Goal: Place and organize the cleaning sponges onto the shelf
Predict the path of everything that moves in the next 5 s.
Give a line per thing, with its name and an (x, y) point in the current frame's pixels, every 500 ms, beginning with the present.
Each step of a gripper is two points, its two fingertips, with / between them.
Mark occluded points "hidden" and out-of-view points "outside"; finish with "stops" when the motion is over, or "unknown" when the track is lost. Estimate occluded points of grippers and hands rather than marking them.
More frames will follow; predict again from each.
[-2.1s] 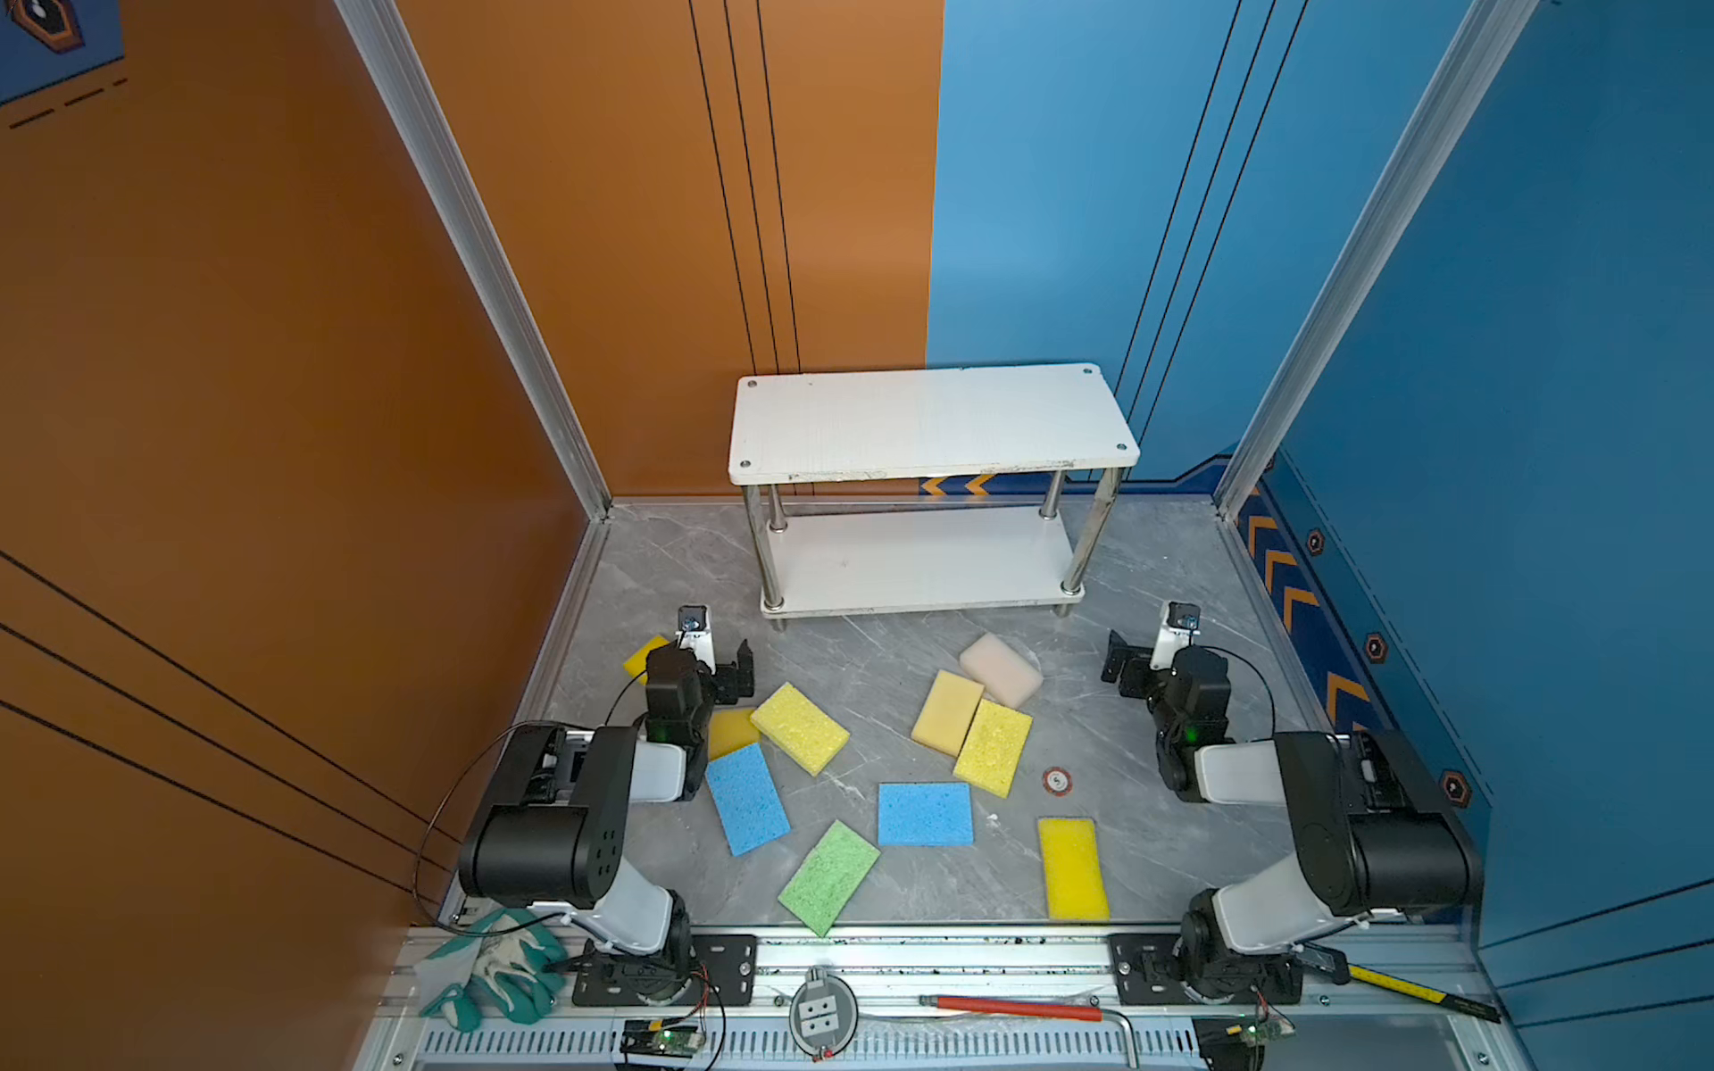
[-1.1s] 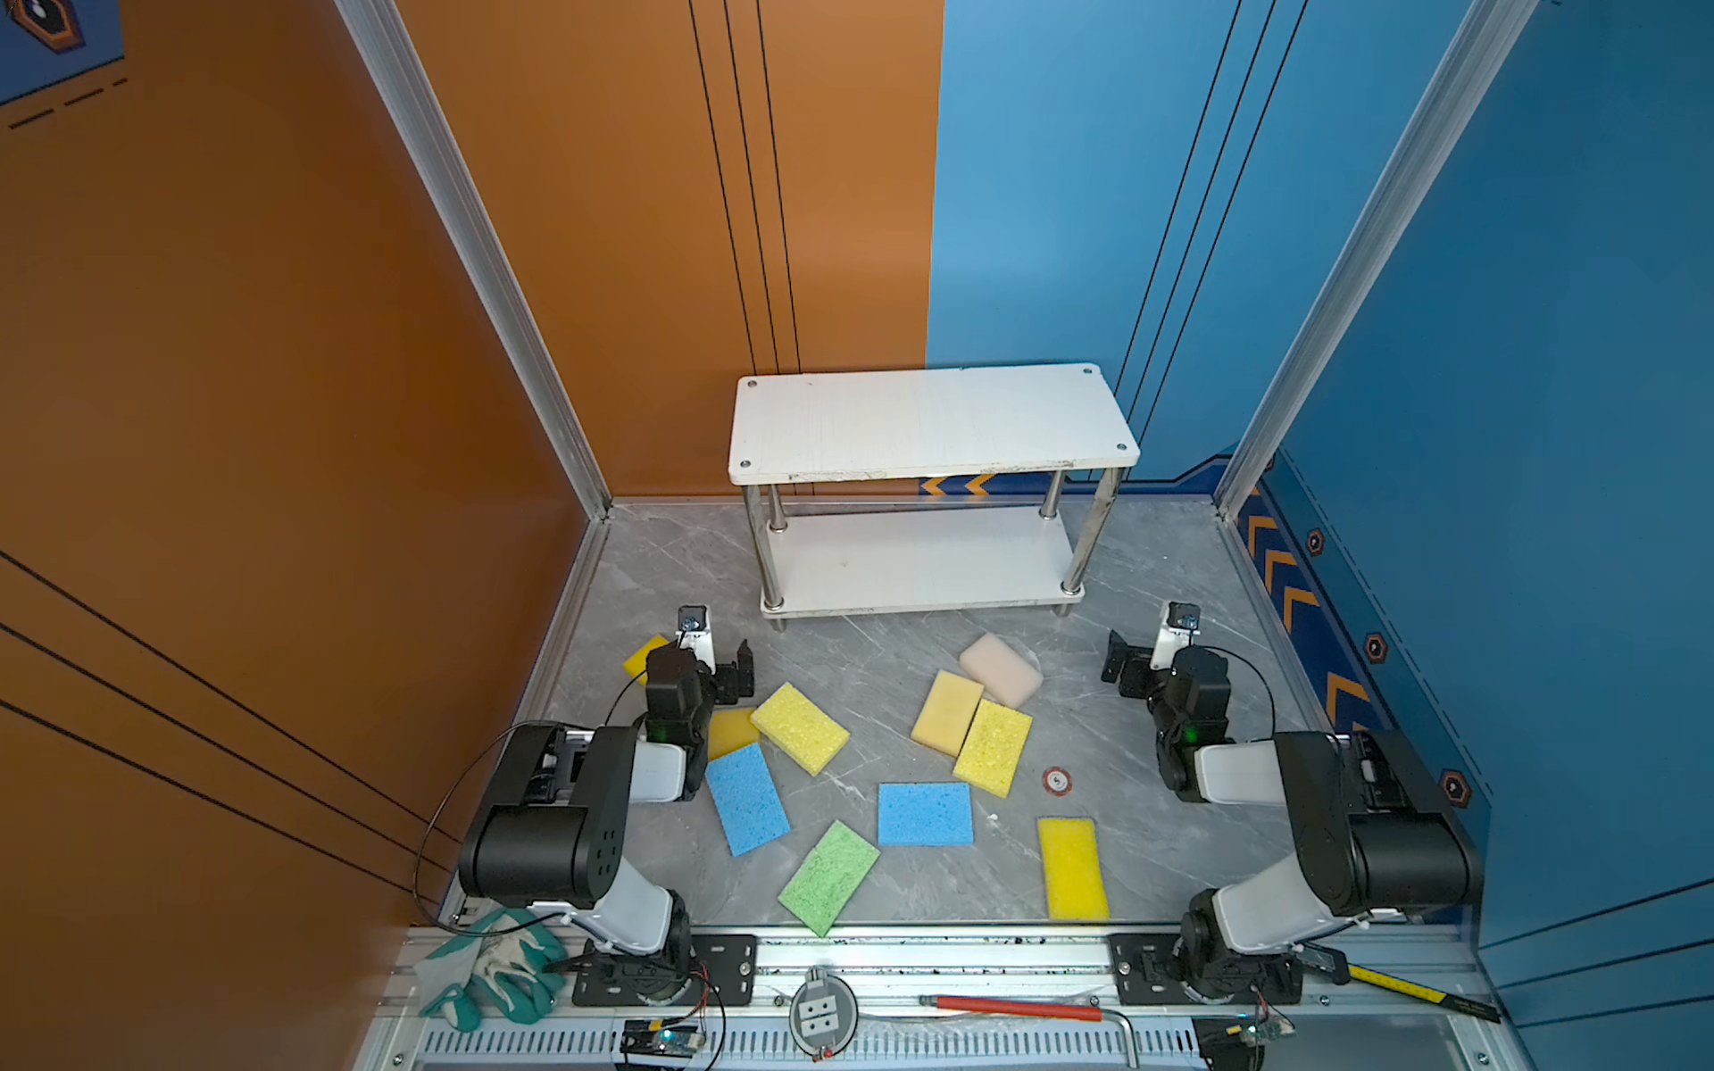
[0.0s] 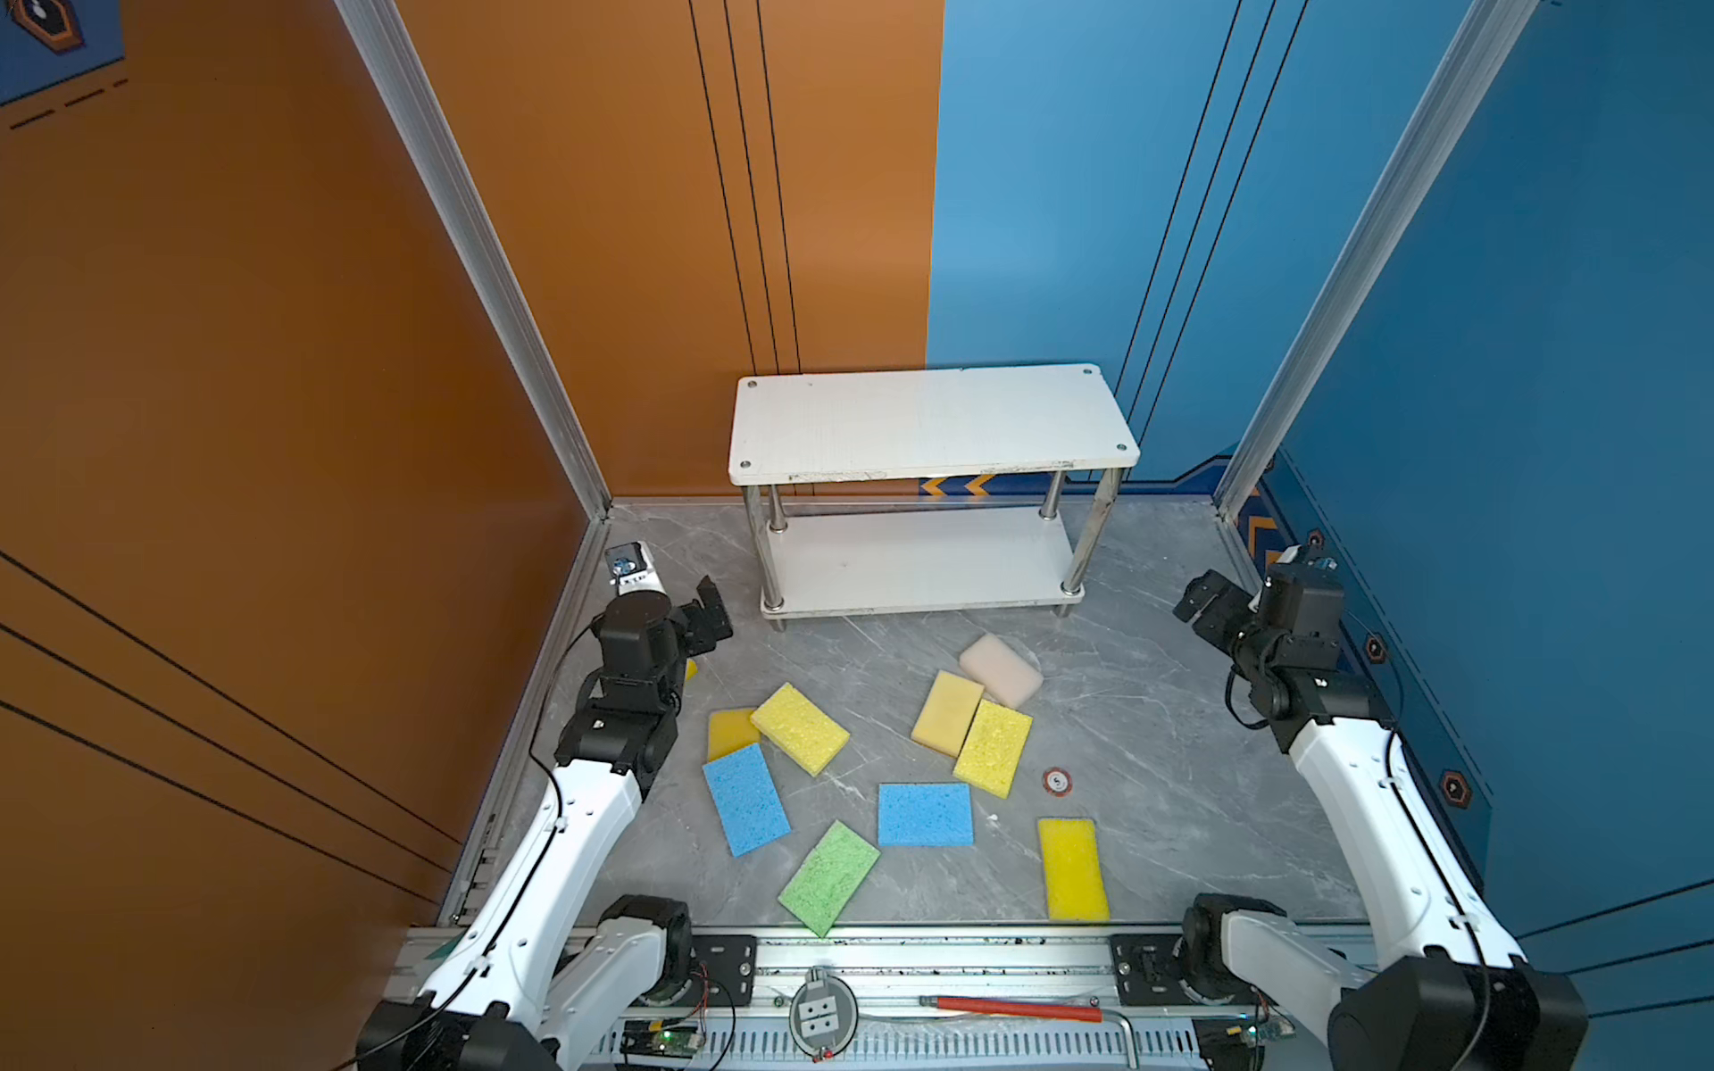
robot's left gripper: (632, 601)/(706, 580) (674, 660)/(743, 633) (750, 695)/(813, 671) (779, 721)/(839, 695) (805, 735)/(864, 705) (811, 736)/(868, 704) (796, 747)/(848, 710) stops
robot's right gripper: (1191, 584)/(1254, 627) (1138, 611)/(1200, 649) (1066, 659)/(1133, 683) (1029, 690)/(1099, 703) (1004, 682)/(1063, 693) (1018, 659)/(1071, 673) (1023, 653)/(1072, 670) (1009, 660)/(1051, 666) (1007, 663)/(1033, 666) (1018, 666)/(1021, 666) (1037, 645)/(1038, 645)

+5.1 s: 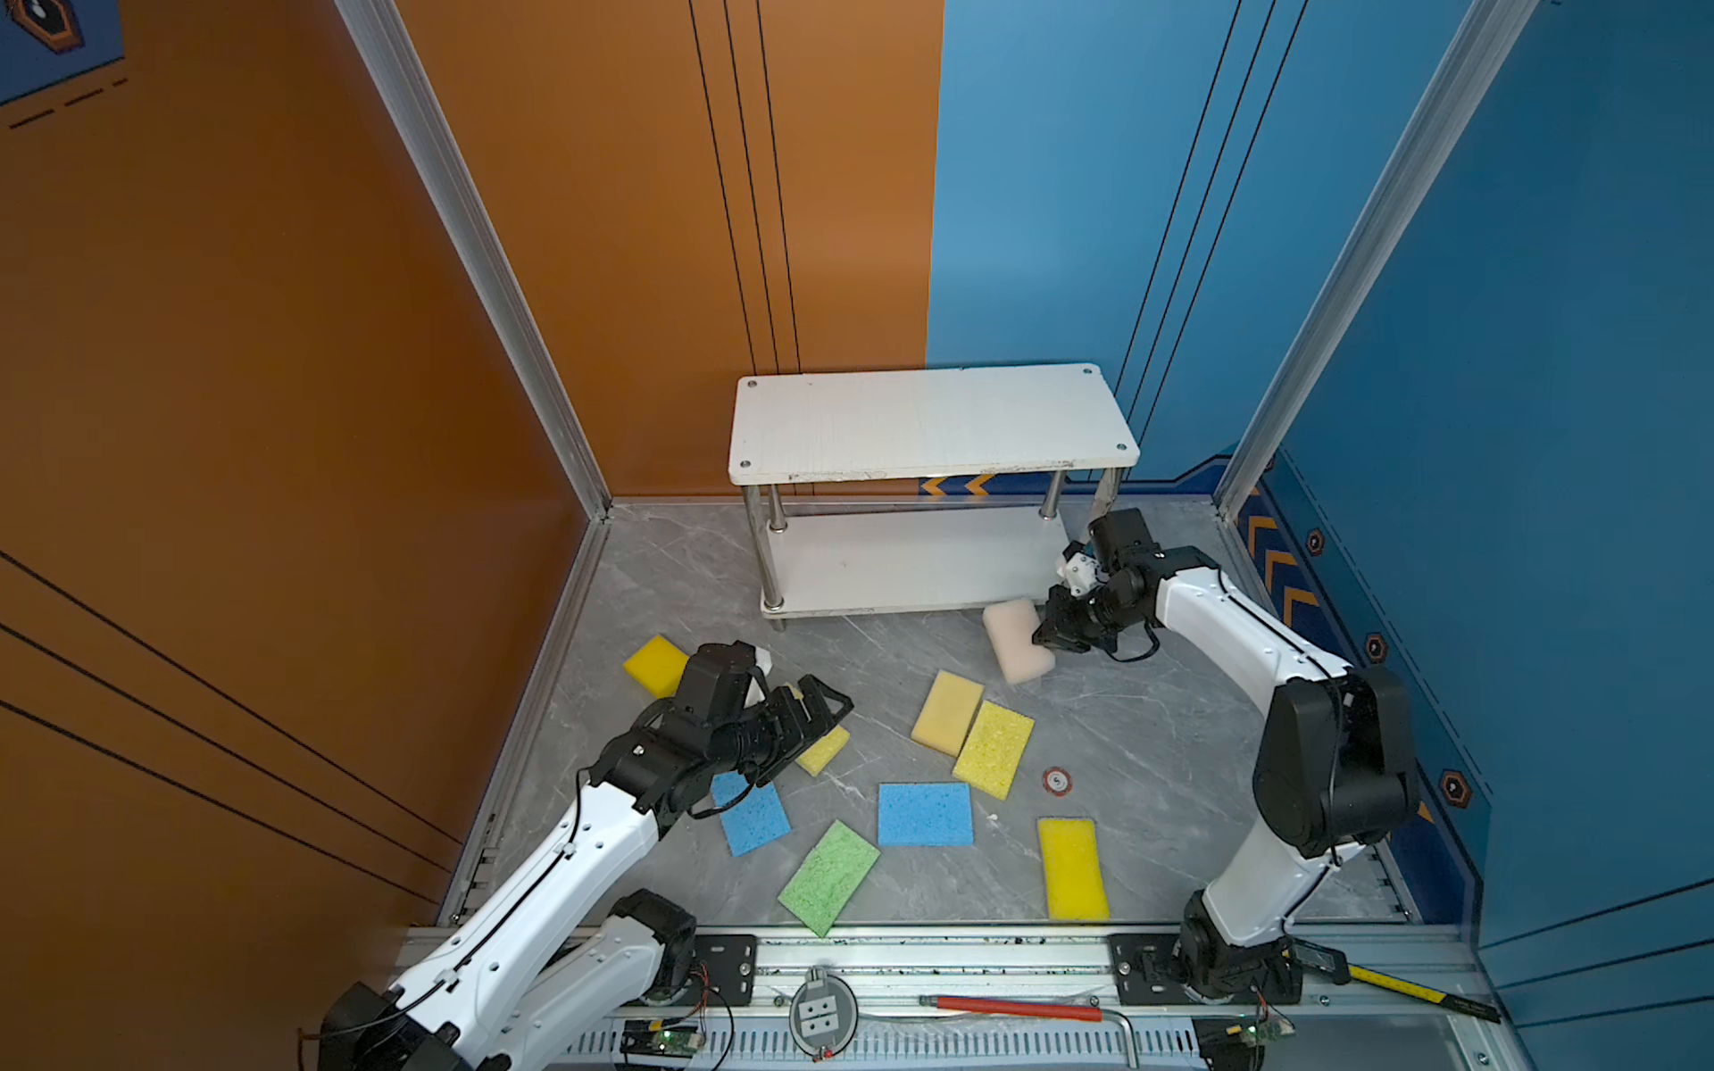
pale pink sponge: (1018, 640) (940, 669) (905, 680) (901, 680) (897, 673) (897, 645) (901, 628) (898, 628) (894, 612) (851, 518) (798, 443)
robot's left gripper: (804, 742)/(850, 702) (863, 686)/(902, 651) (871, 672)/(901, 646) (877, 664)/(894, 650) (879, 659)/(891, 650) (878, 618)/(885, 607) (885, 607)/(890, 595) (881, 605)/(885, 594) (857, 609)/(864, 584) (718, 624)/(743, 595) (698, 671)/(735, 631)
robot's right gripper: (1034, 640)/(1035, 640) (957, 670)/(958, 671) (920, 675)/(922, 676) (919, 676)/(921, 676) (909, 666)/(939, 678) (930, 635)/(964, 659) (906, 630)/(926, 651) (910, 641)/(923, 655) (908, 644)/(914, 650) (877, 529)/(884, 536) (781, 455)/(789, 461)

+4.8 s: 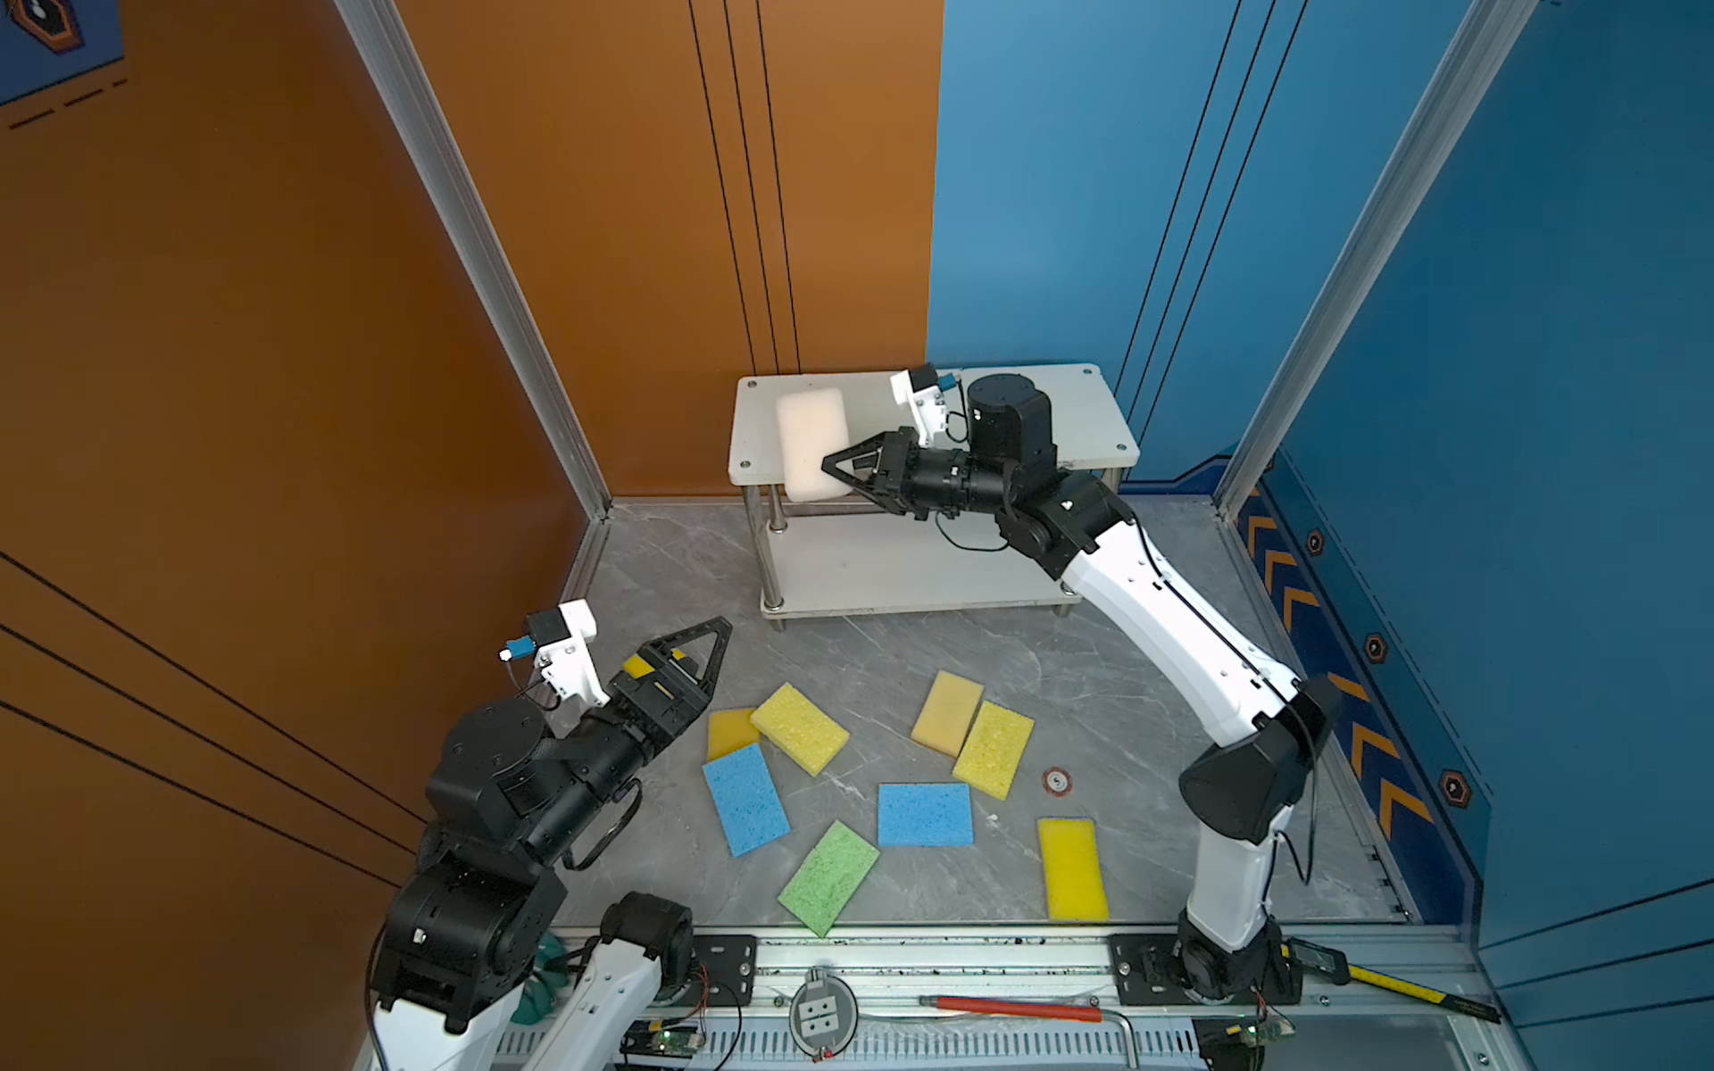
pale pink sponge: (814, 444) (780, 442) (773, 437) (773, 427) (756, 438) (745, 450) (751, 446) (758, 442) stops
robot's left gripper: (695, 659)/(728, 622) (699, 682)/(738, 641) (710, 646)/(749, 603) (721, 508)/(730, 456) (739, 478)/(740, 435) (742, 474)/(743, 437) (741, 472)/(741, 448) (737, 467)/(738, 453) (728, 455)/(730, 440) (737, 444)/(740, 429) (748, 445)/(751, 430)
robot's right gripper: (824, 465)/(831, 472) (776, 467)/(785, 473) (781, 453)/(790, 460) (781, 433)/(788, 442) (761, 452)/(767, 463) (760, 469)/(767, 479) (770, 457)/(778, 467) (767, 453)/(785, 478) (867, 453)/(885, 480) (905, 466)/(923, 493) (904, 477)/(923, 504)

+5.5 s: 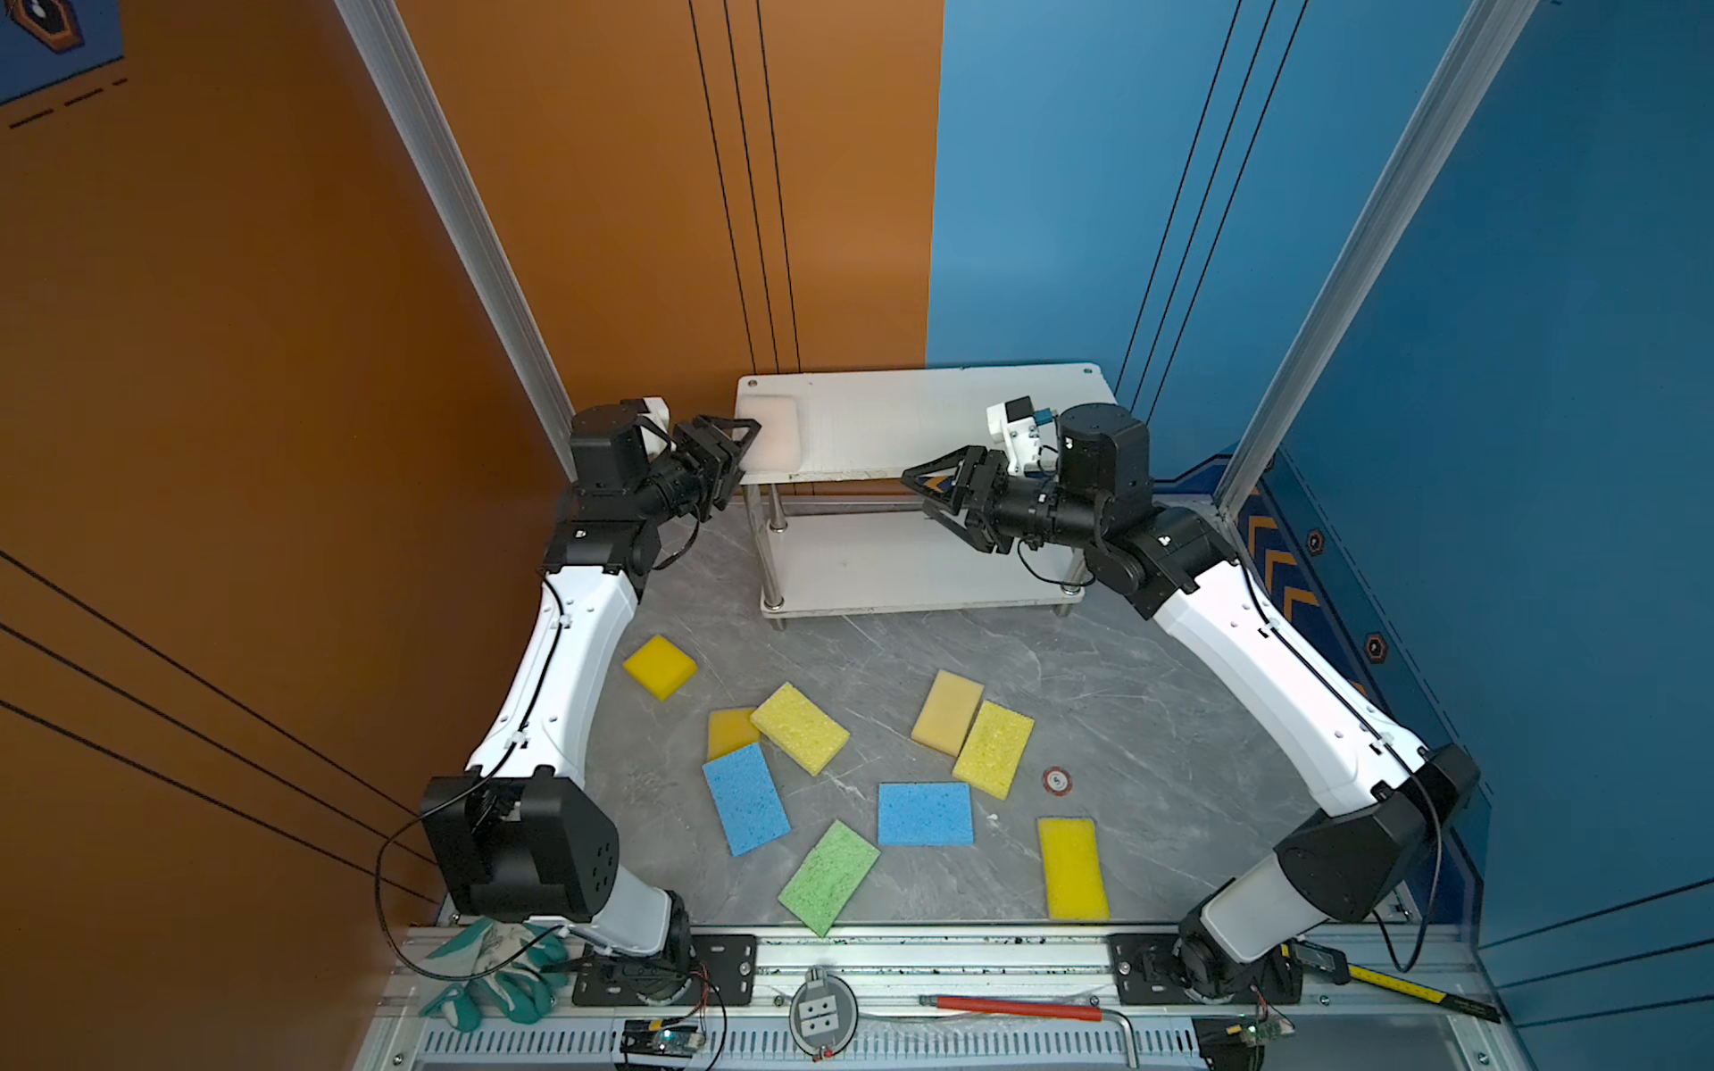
robot's left gripper: (746, 454)/(755, 421) (745, 454)/(765, 419) (748, 456)/(782, 427) (732, 460)/(777, 433) (734, 425)/(778, 392) (840, 436)/(881, 404) (838, 443)/(879, 411) (823, 441)/(864, 407) (814, 448)/(855, 414) (774, 481)/(775, 479) (762, 477)/(764, 475)
robot's right gripper: (904, 478)/(924, 504) (919, 477)/(938, 504) (938, 475)/(957, 503) (938, 477)/(956, 505) (939, 484)/(957, 512) (977, 482)/(993, 511) (990, 487)/(1006, 516) (990, 488)/(1005, 517) (986, 492)/(1002, 521) (962, 505)/(981, 533) (960, 507)/(978, 534)

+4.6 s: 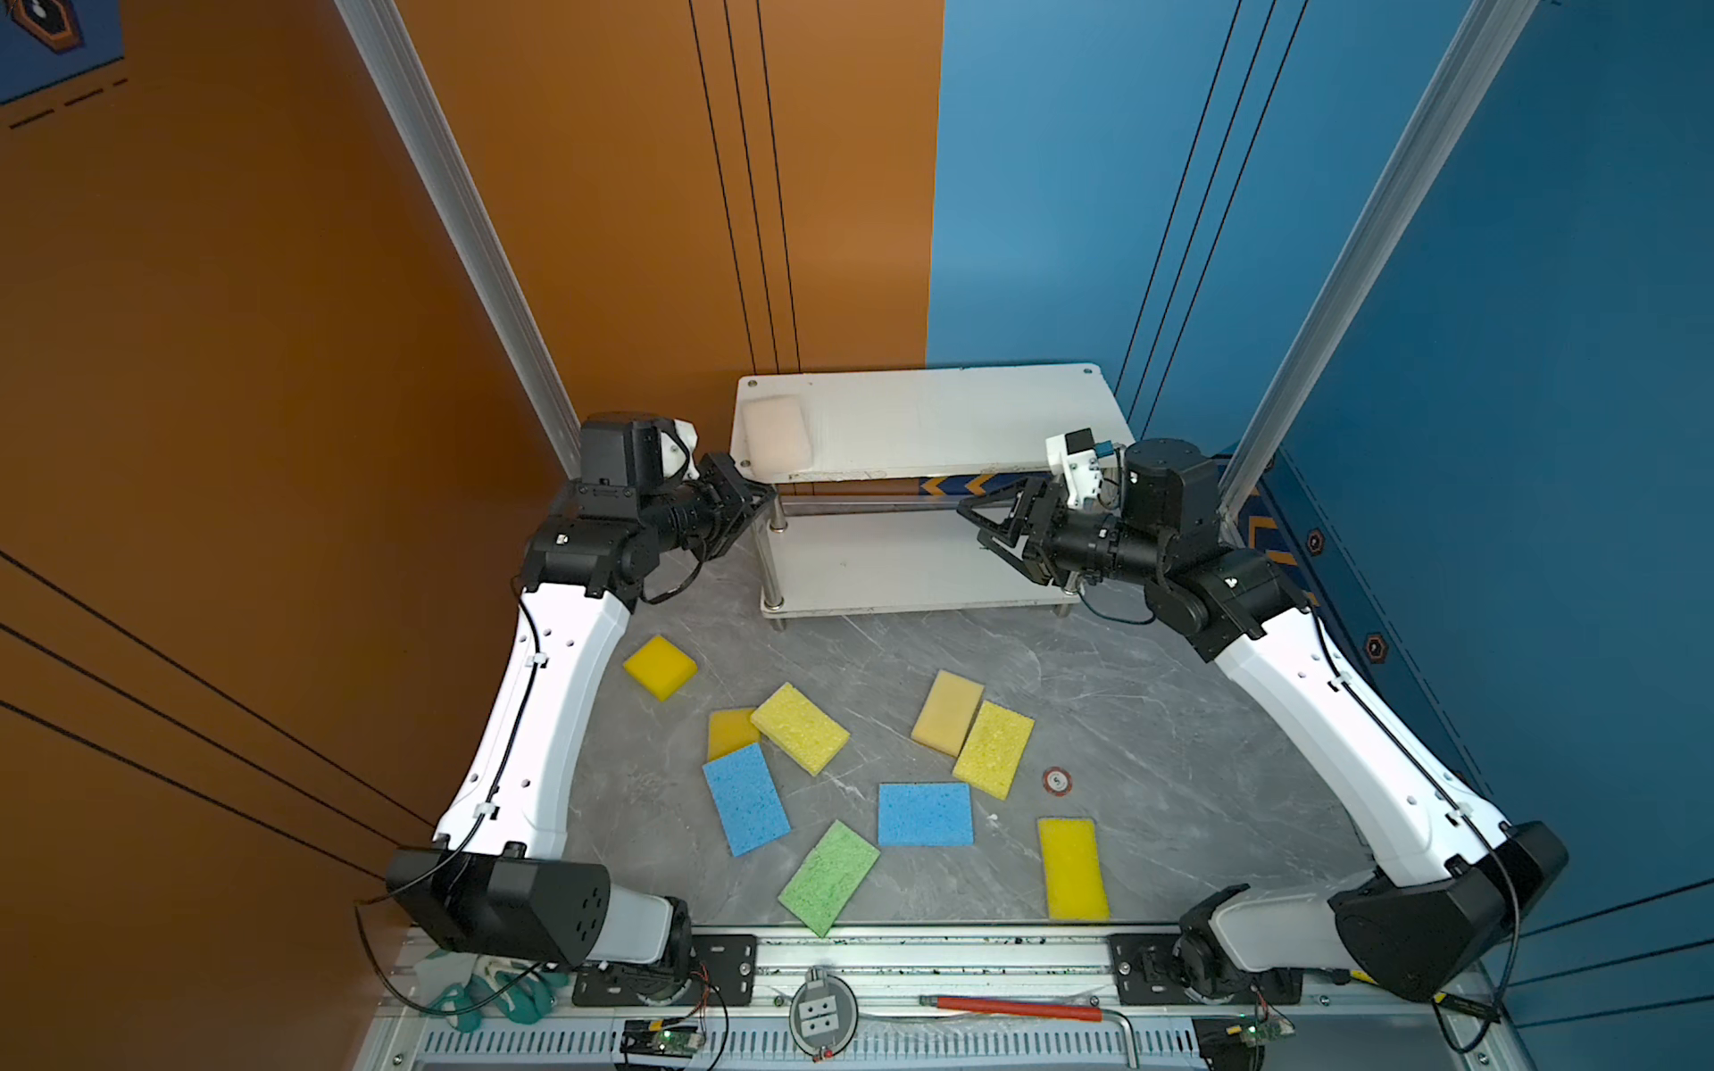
robot's left gripper: (770, 489)/(772, 488) (762, 476)/(763, 474) (759, 472)/(760, 470) (746, 470)/(747, 468) (766, 469)/(767, 467) (762, 462)/(763, 460) (749, 484)/(750, 482) (792, 670)/(818, 643) (815, 723)/(856, 690) stops
robot's right gripper: (960, 507)/(978, 534) (960, 507)/(978, 534) (960, 506)/(979, 533) (960, 507)/(979, 534) (960, 507)/(979, 534) (971, 500)/(989, 528) (972, 525)/(995, 551) (1004, 701)/(1047, 719) (1064, 835)/(1117, 847) (1061, 843)/(1110, 855) (1057, 853)/(1096, 865)

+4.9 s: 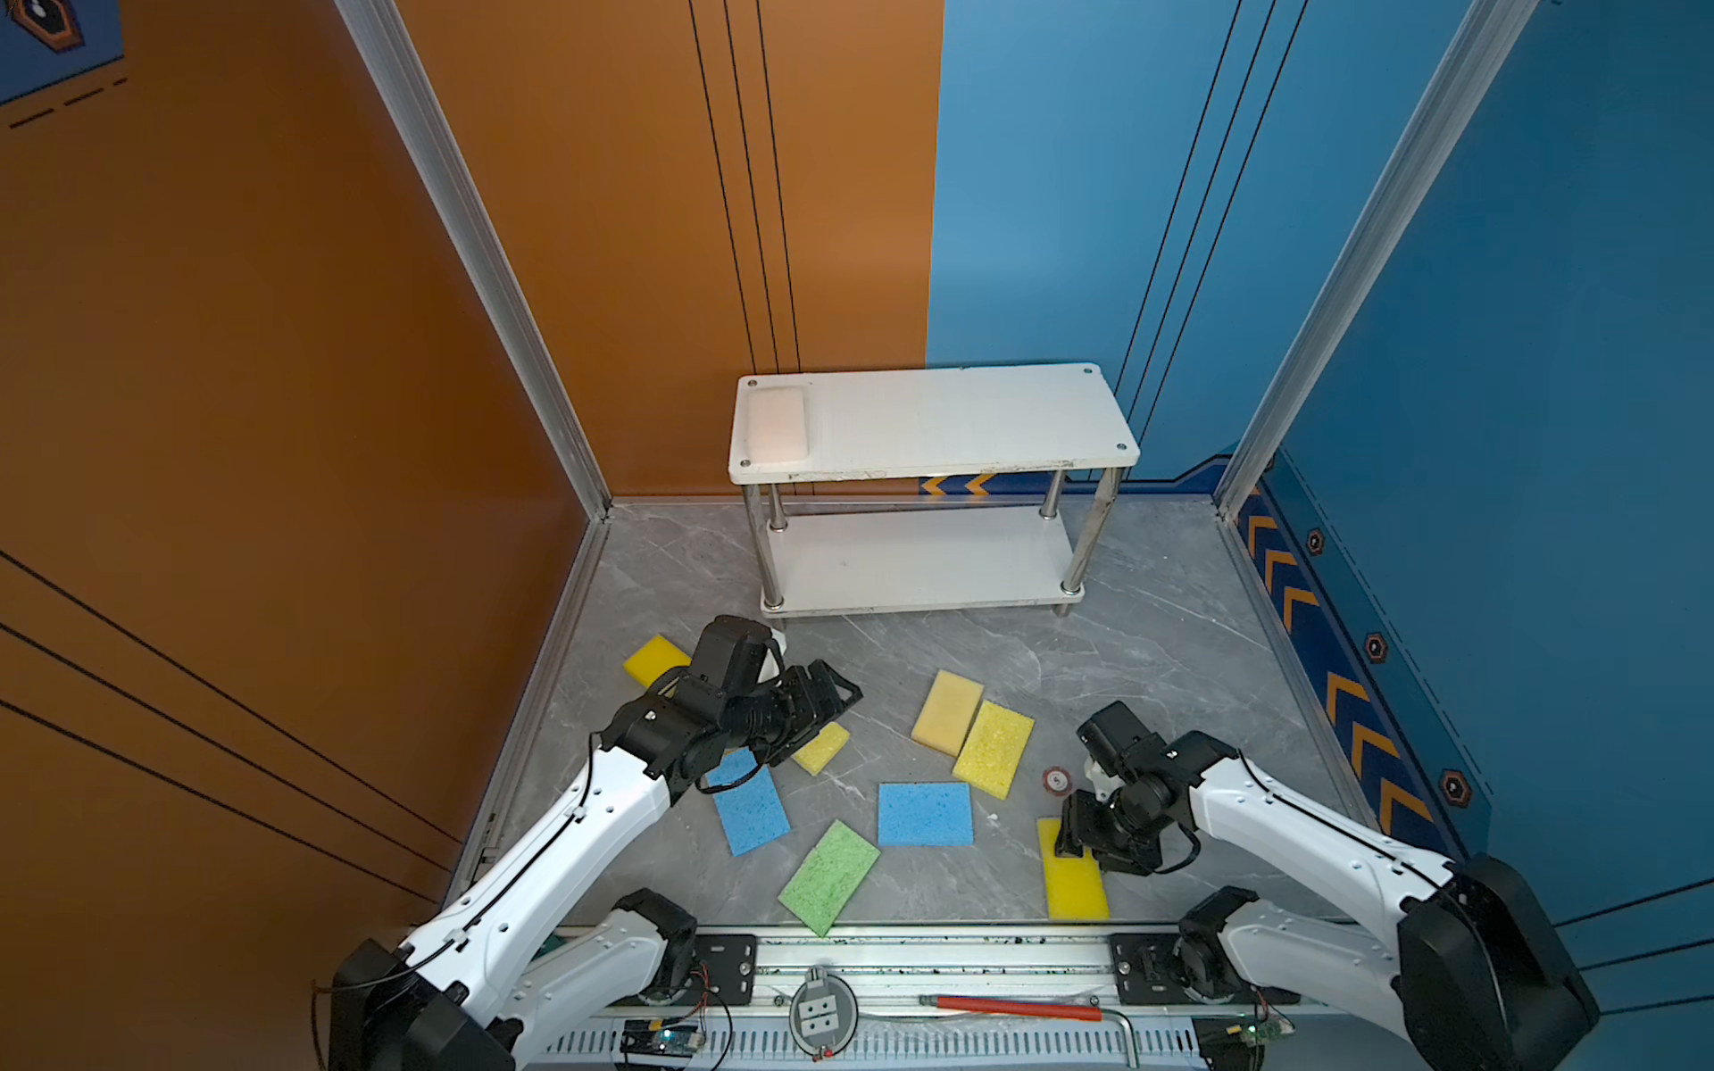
bright yellow sponge: (1071, 868) (1071, 868) (1055, 833) (1027, 750) (999, 667) (919, 635) (892, 653) (889, 653) (862, 605) (862, 594) (846, 592)
robot's left gripper: (818, 726)/(860, 692) (818, 727)/(860, 693) (818, 728)/(860, 693) (812, 717)/(854, 680) (837, 677)/(873, 638) (872, 641)/(900, 607) (877, 633)/(897, 609) (882, 615)/(886, 610) (851, 569)/(853, 564) (849, 559)/(850, 553) (834, 556)/(836, 550)
robot's right gripper: (1057, 853)/(1099, 866) (1064, 854)/(1083, 860) (1059, 822)/(1068, 826) (1040, 743)/(1047, 747) (1007, 659)/(1013, 663) (925, 624)/(930, 628) (898, 637)/(902, 641) (890, 632)/(909, 647) (890, 623)/(913, 649) (875, 614)/(888, 634) (861, 635)/(868, 644)

